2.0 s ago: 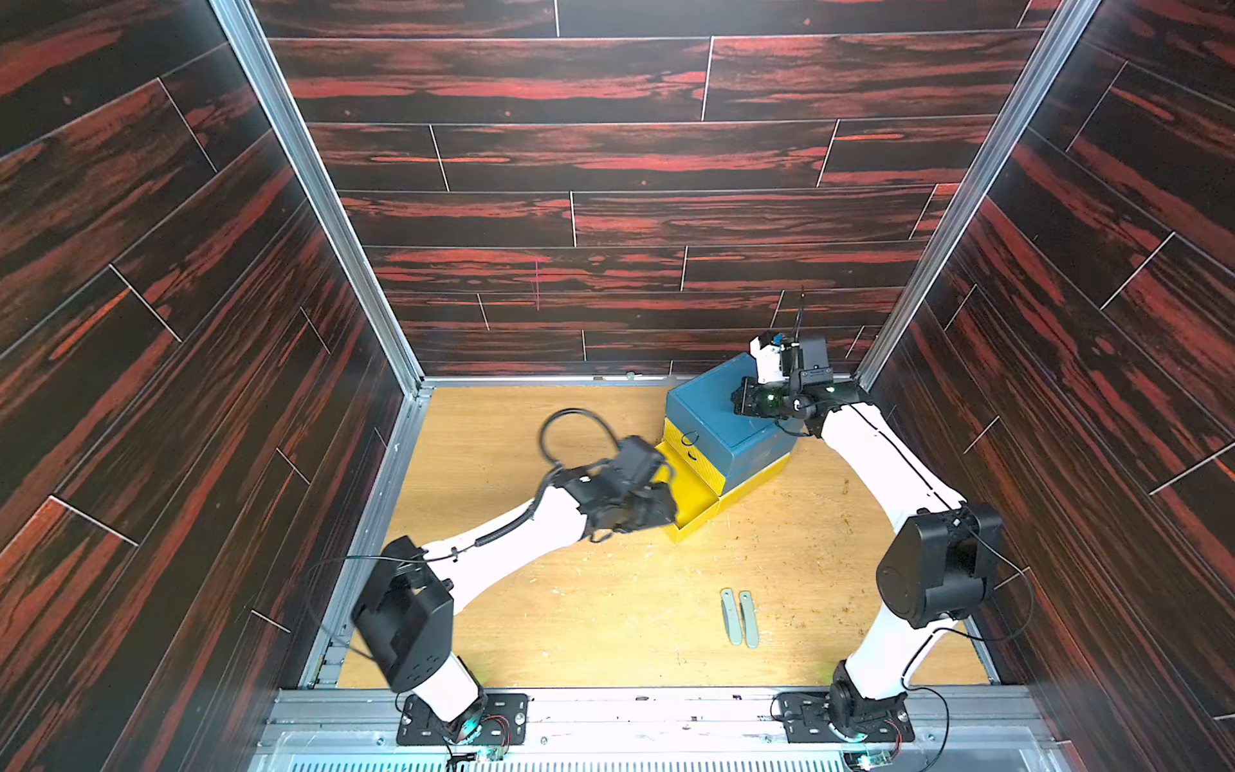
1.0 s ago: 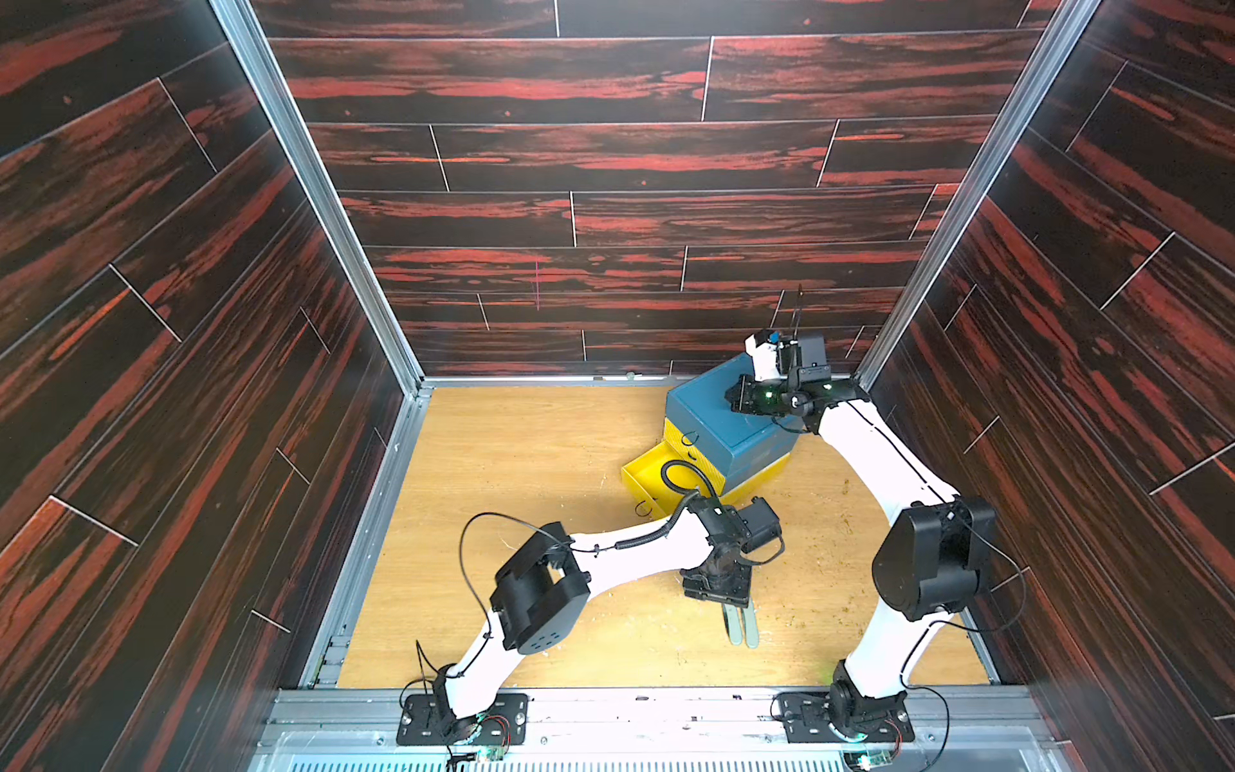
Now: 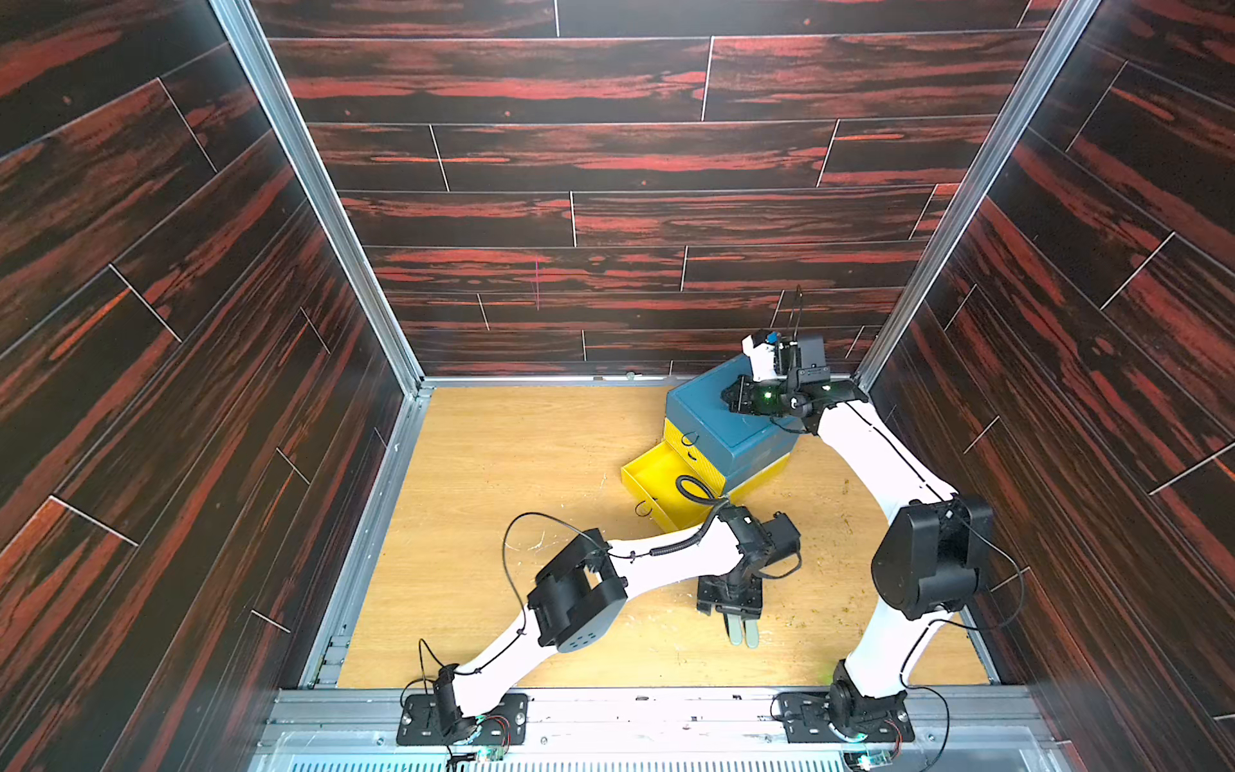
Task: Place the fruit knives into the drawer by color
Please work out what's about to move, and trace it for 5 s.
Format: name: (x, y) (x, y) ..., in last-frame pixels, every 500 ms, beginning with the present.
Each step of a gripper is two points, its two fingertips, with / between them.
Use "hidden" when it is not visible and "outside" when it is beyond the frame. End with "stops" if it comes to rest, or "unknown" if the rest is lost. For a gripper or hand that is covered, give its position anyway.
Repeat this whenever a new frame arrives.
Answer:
pale green fruit knife: (731, 616) (731, 616) (728, 617) (724, 614) (725, 612) (728, 612) (729, 612) (729, 612) (728, 612) (719, 609) (701, 601)
left gripper: (706, 616)/(747, 620) (708, 620)/(742, 624) (706, 623)/(739, 627) (706, 620)/(737, 623) (712, 618)/(732, 621) (709, 615)/(733, 618) (713, 606)/(742, 608) (715, 605)/(745, 606) (709, 613)/(741, 613) (698, 618)/(728, 617) (684, 609)/(713, 609)

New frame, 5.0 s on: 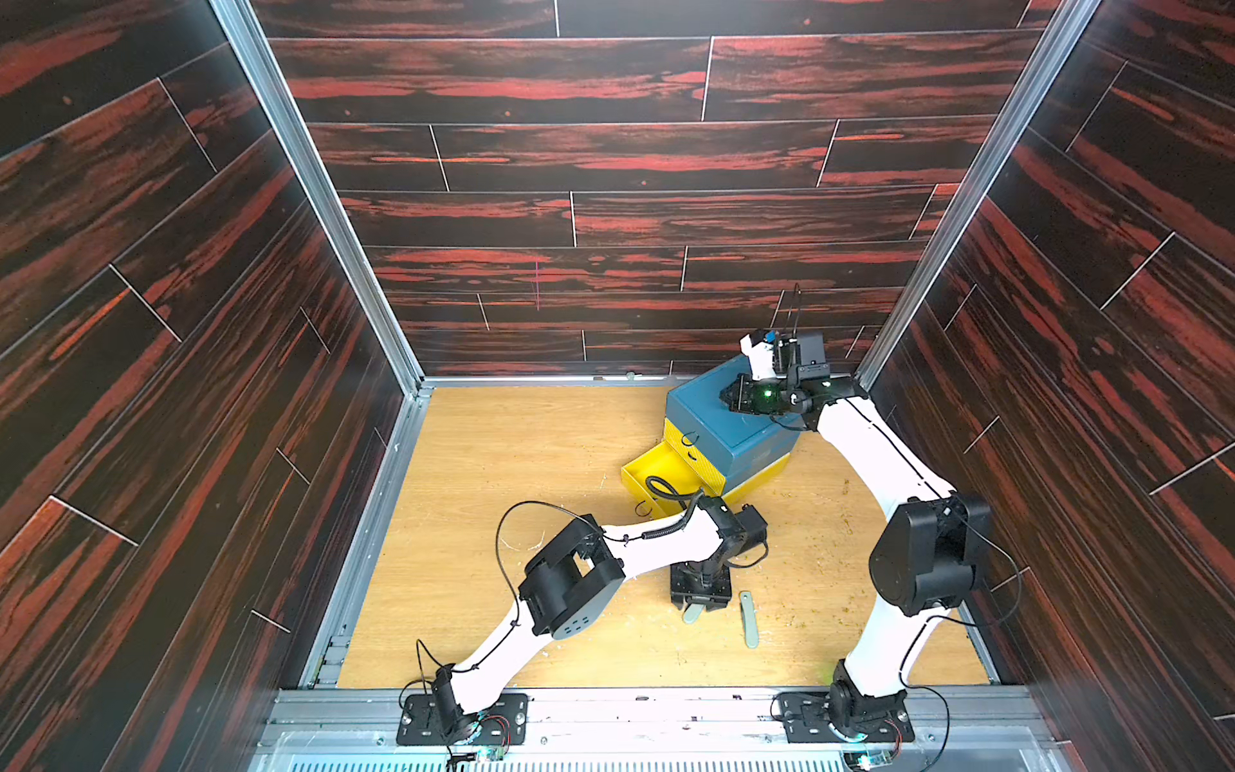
pale green fruit knife: (700, 600) (699, 599) (700, 599) (703, 600) (702, 600) (702, 597) (701, 591) (686, 539) (670, 488) (671, 486) (658, 491)
left gripper: (683, 608)/(712, 608) (683, 605)/(709, 608) (686, 603)/(710, 607) (691, 601)/(714, 606) (695, 600)/(712, 604) (696, 597)/(711, 601) (696, 591)/(709, 595) (679, 542)/(693, 543) (662, 493)/(678, 491) (663, 491)/(679, 488) (654, 495)/(668, 490)

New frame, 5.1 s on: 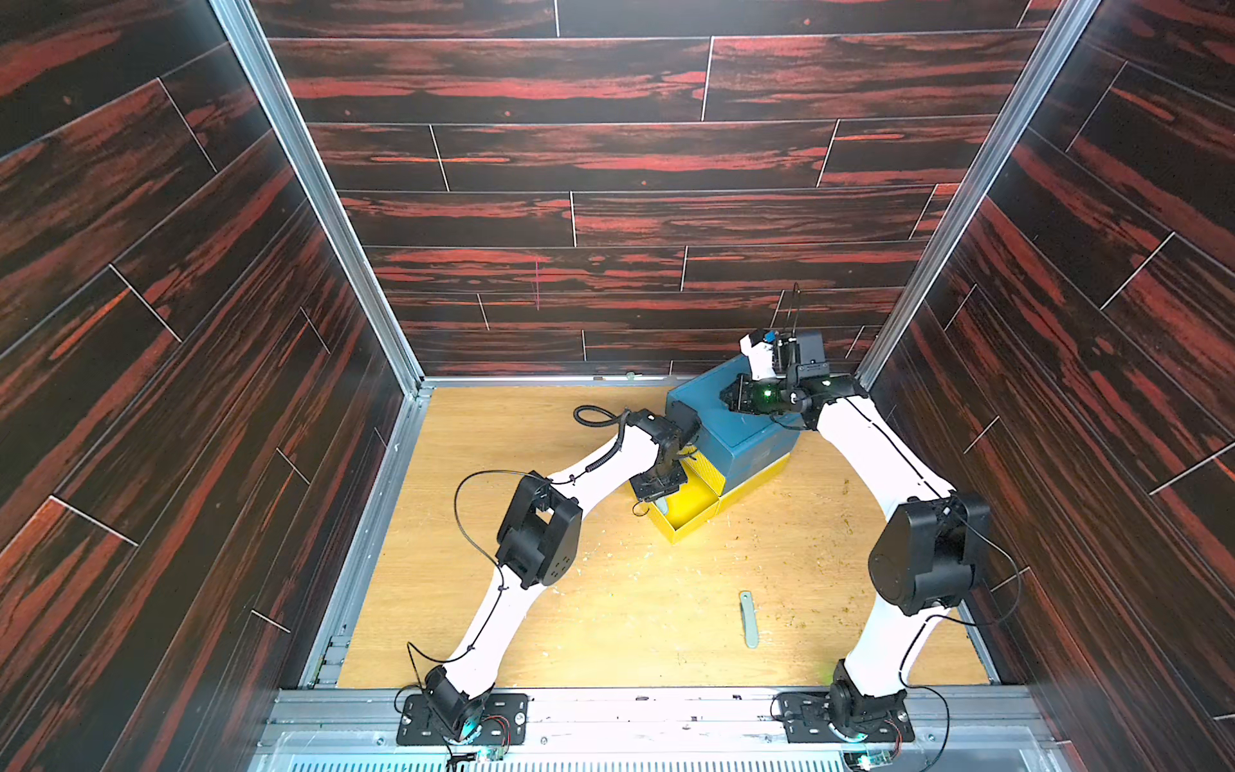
left gripper: (652, 496)/(666, 490) (654, 481)/(668, 475) (654, 485)/(668, 479) (652, 490)/(665, 484) (648, 493)/(666, 486) (646, 489)/(668, 479) (650, 483)/(674, 474) (675, 552)/(704, 550) (702, 591)/(737, 593) (728, 606)/(762, 608) (731, 617)/(765, 621)

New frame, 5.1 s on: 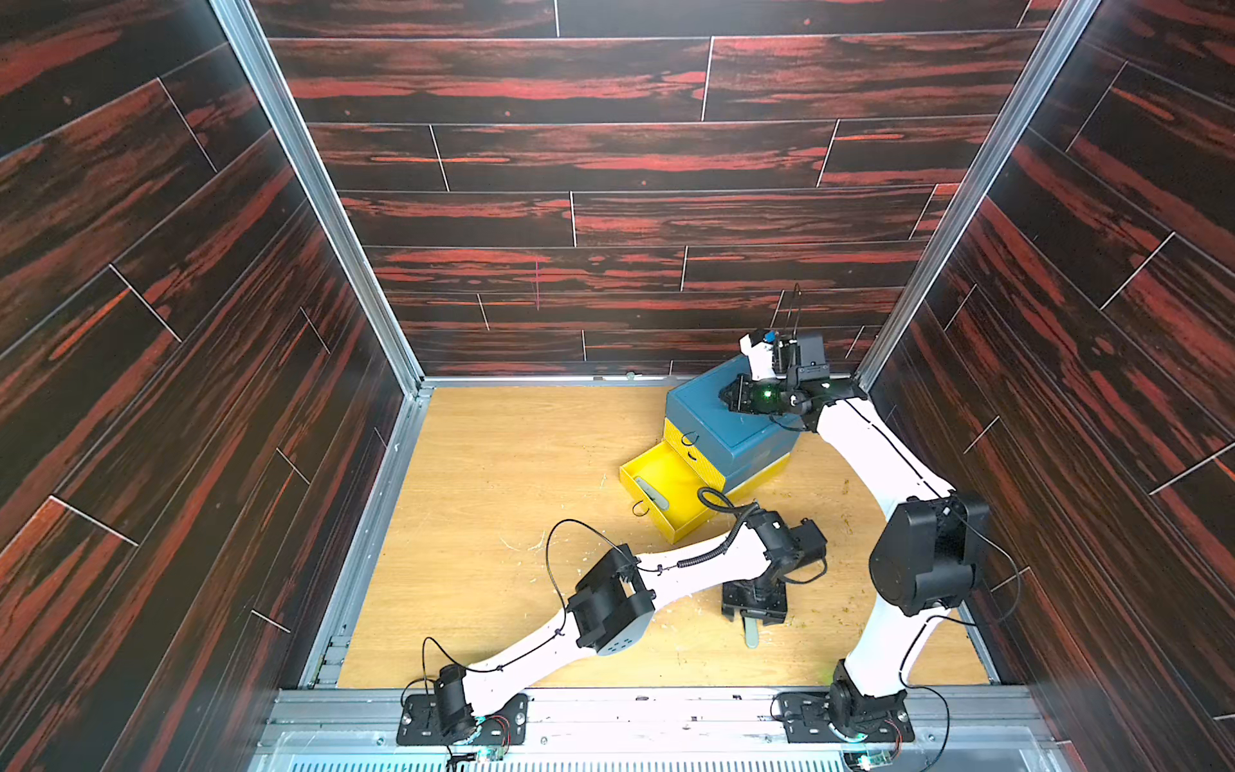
pale green fruit knife: (749, 618) (747, 620) (741, 618) (739, 618) (736, 609) (726, 590) (699, 543) (672, 485) stops
left gripper: (731, 620)/(766, 623) (726, 623)/(758, 627) (727, 623)/(749, 627) (731, 620)/(747, 624) (728, 612)/(743, 615) (719, 594)/(734, 596) (692, 548)/(707, 547) (666, 493)/(680, 489) stops

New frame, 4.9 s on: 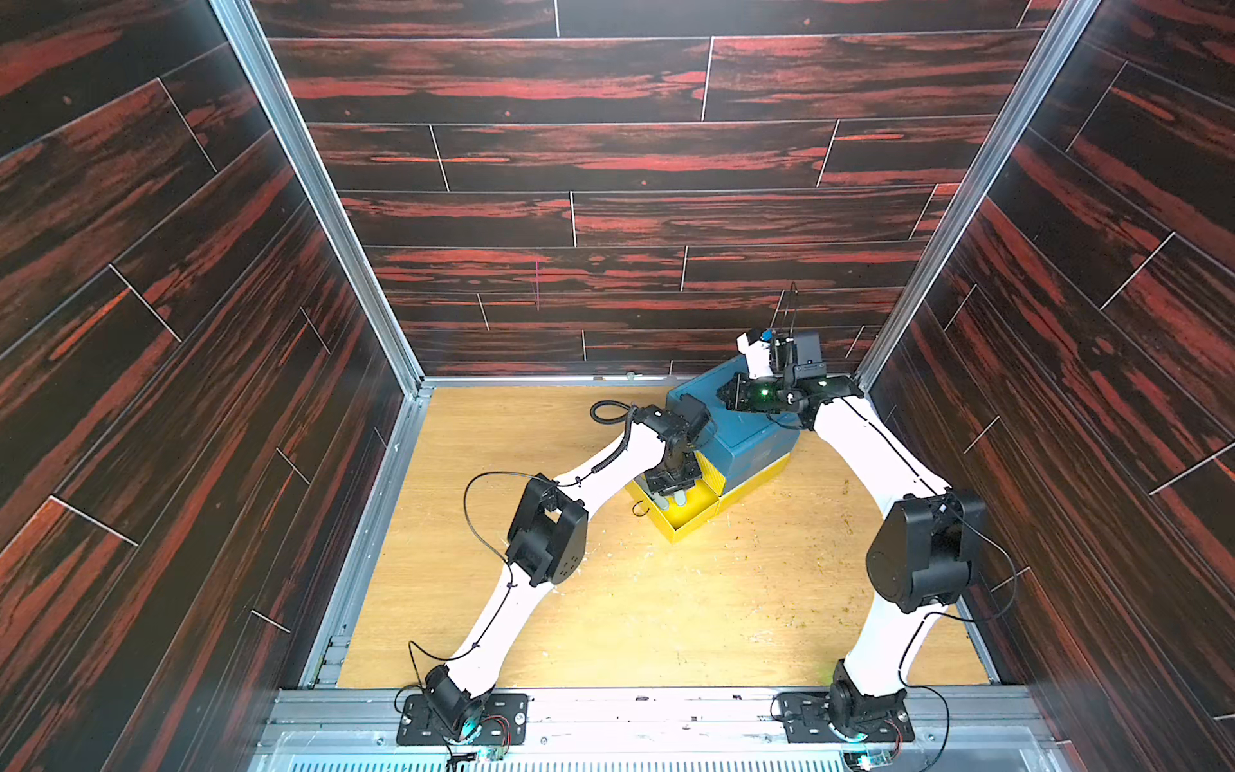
pale green fruit knife: (673, 484) (666, 496) (664, 500) (664, 500) (664, 500) (664, 500) (664, 500) (667, 498) (683, 488) (700, 482) hidden
yellow drawer with ring handle: (675, 490) (675, 490) (673, 492) (673, 492) (673, 492) (673, 492) (673, 492) (677, 490) (692, 480) (711, 473) (716, 471)
left gripper: (668, 492)/(681, 488) (662, 502)/(675, 496) (656, 506)/(675, 498) (644, 501)/(669, 491) (623, 492)/(650, 481) (607, 507)/(633, 495) (612, 523)/(634, 510) (625, 523)/(644, 510) (642, 507)/(661, 493) (659, 498)/(678, 484) (666, 498)/(685, 484)

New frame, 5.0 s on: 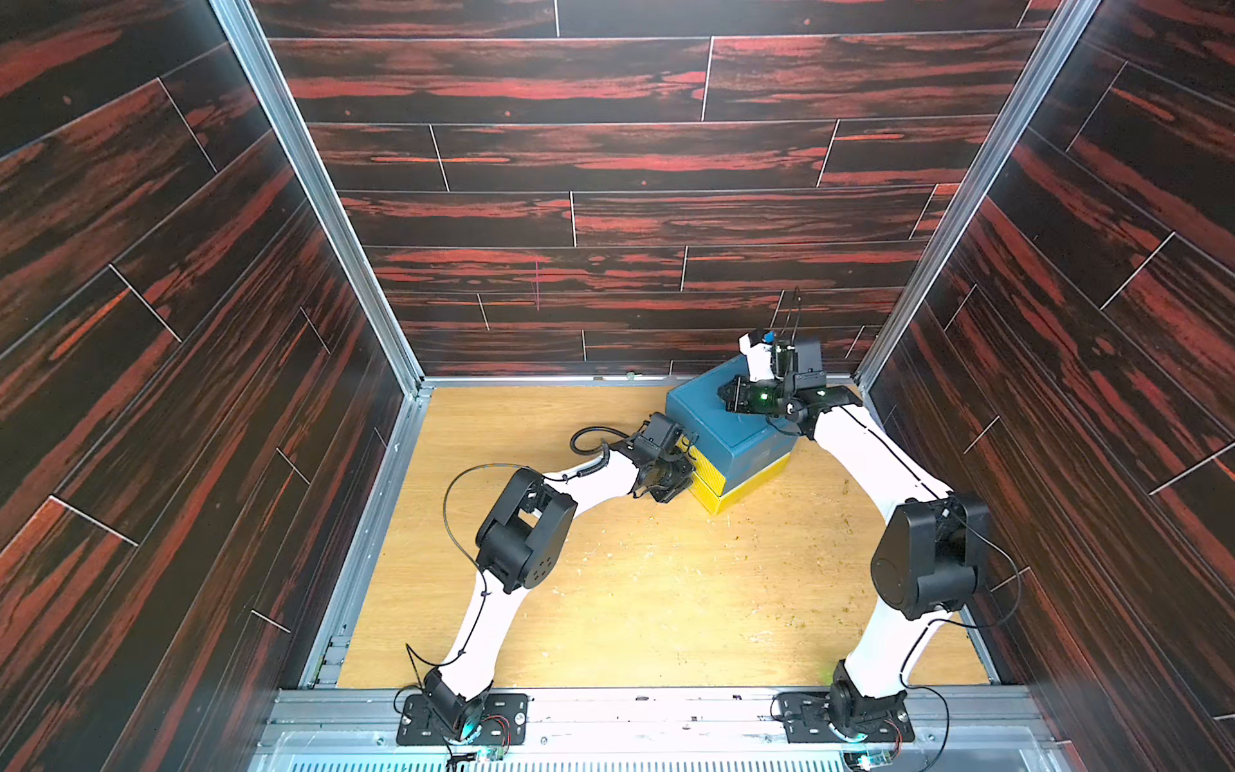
left gripper: (666, 498)/(685, 484) (666, 498)/(685, 484) (656, 473)/(679, 461) (558, 459)/(609, 449) (465, 476)/(551, 466) (415, 496)/(511, 479) (411, 508)/(502, 488) (421, 506)/(502, 488) (428, 503)/(497, 486) stops
right gripper: (720, 390)/(728, 405) (721, 390)/(729, 405) (725, 396)/(733, 412) (728, 403)/(736, 421) (742, 419)/(746, 441) (766, 442)/(766, 469) (778, 452)/(776, 482) (791, 486)/(783, 519) (794, 488)/(784, 522) (805, 483)/(793, 517) (805, 475)/(795, 508)

